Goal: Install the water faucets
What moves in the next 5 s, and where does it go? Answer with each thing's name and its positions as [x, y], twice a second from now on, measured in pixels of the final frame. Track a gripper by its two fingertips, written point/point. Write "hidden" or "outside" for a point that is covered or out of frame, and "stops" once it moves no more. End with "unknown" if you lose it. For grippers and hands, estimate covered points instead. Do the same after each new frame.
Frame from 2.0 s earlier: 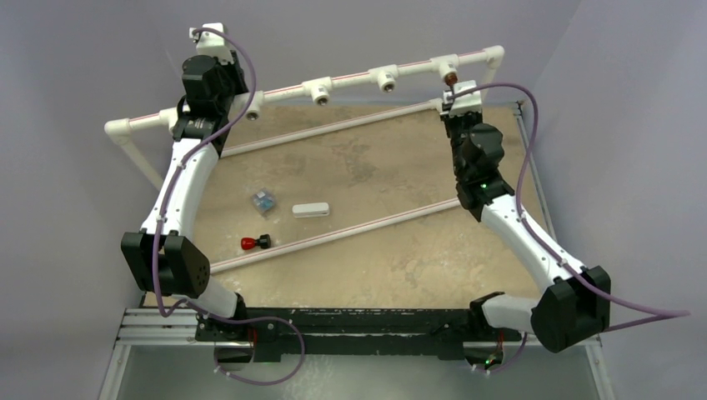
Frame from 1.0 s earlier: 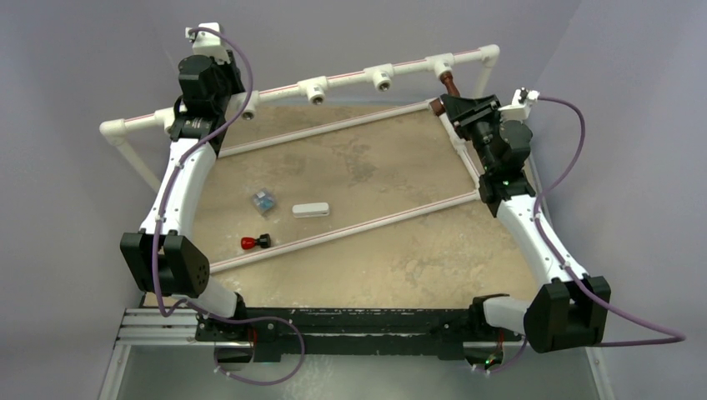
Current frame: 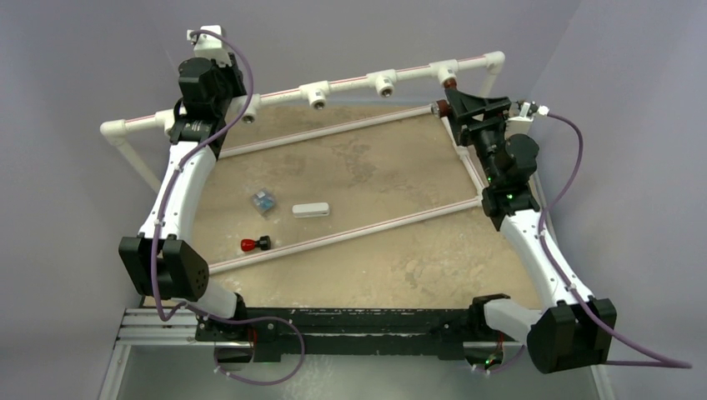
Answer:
robot's right gripper: [447, 90]/[447, 107] [447, 106]/[463, 118] [473, 104]/[510, 102] [453, 121]/[489, 94] [463, 139]/[475, 112] [456, 127]/[462, 102] [456, 110]/[462, 96] [460, 102]/[463, 98] [452, 101]/[460, 98] [445, 98]/[453, 100] [445, 98]/[448, 103]

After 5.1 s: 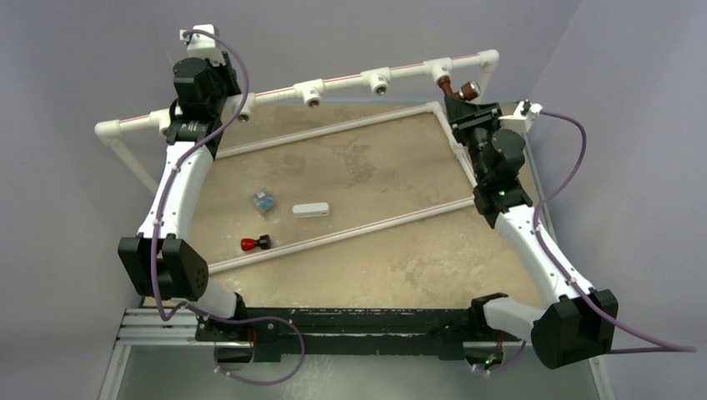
brown faucet: [458, 93] [461, 98] [461, 101] [461, 102] [461, 102] [461, 102] [460, 102] [458, 102] [455, 102] [451, 102] [450, 104]
robot's right gripper: [445, 97]/[448, 103] [448, 93]/[453, 109] [456, 114]/[476, 128] [457, 118]/[497, 111] [448, 136]/[478, 110] [463, 116]/[487, 93] [462, 108]/[470, 99] [462, 105]/[468, 101] [449, 108]/[457, 106] [444, 108]/[451, 110] [442, 104]/[445, 108]

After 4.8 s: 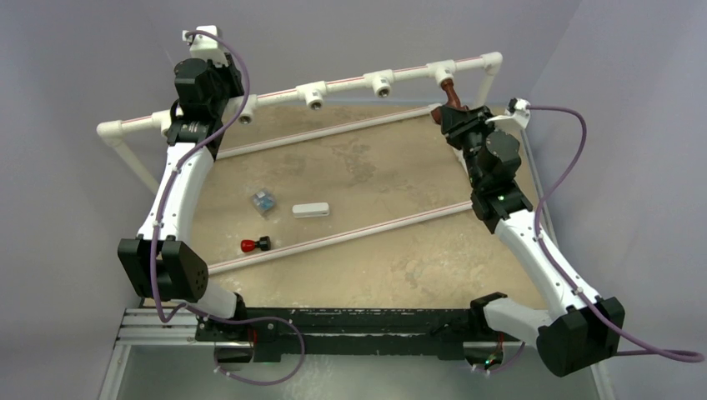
robot's right gripper: [442, 106]/[447, 110] [443, 101]/[444, 106] [449, 104]/[451, 120] [470, 108]/[481, 121] [466, 103]/[501, 99] [445, 140]/[475, 116] [466, 139]/[484, 116] [454, 125]/[465, 105] [457, 113]/[462, 108] [451, 115]/[460, 111] [439, 114]/[449, 115]

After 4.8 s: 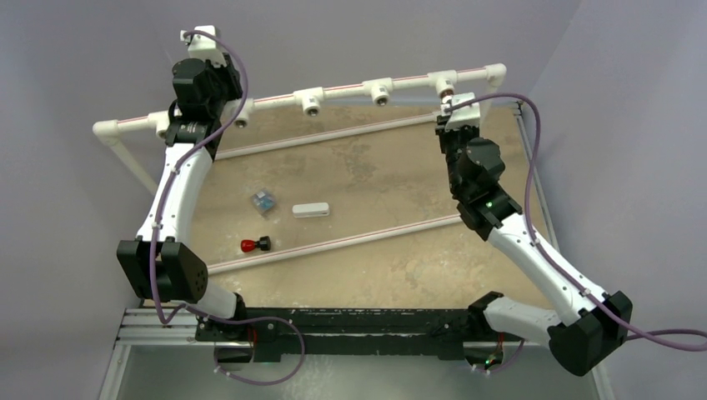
brown faucet: [452, 107] [454, 109] [461, 109] [479, 105] stops
robot's right gripper: [445, 114]/[456, 112] [440, 115]/[448, 118] [451, 110]/[453, 115] [474, 103]/[473, 109] [478, 99]/[478, 115] [481, 108]/[499, 122] [461, 107]/[498, 104] [463, 132]/[499, 112] [480, 120]/[504, 100] [478, 112]/[486, 104] [480, 112]/[487, 107]

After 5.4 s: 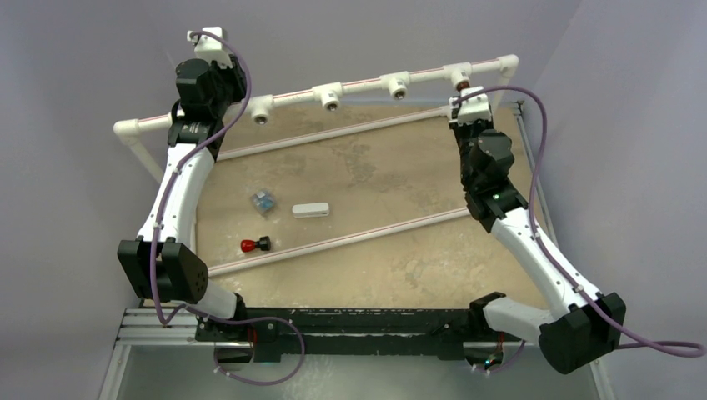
robot's right gripper: [469, 110]/[479, 108] [457, 110]/[463, 112] [465, 90]/[475, 93] [460, 93]/[499, 89] [455, 113]/[484, 100] [467, 100]/[476, 97] [466, 99]/[475, 97] [471, 96]/[482, 95] [459, 94]/[485, 91] [473, 73]/[505, 69] [456, 103]/[487, 100]

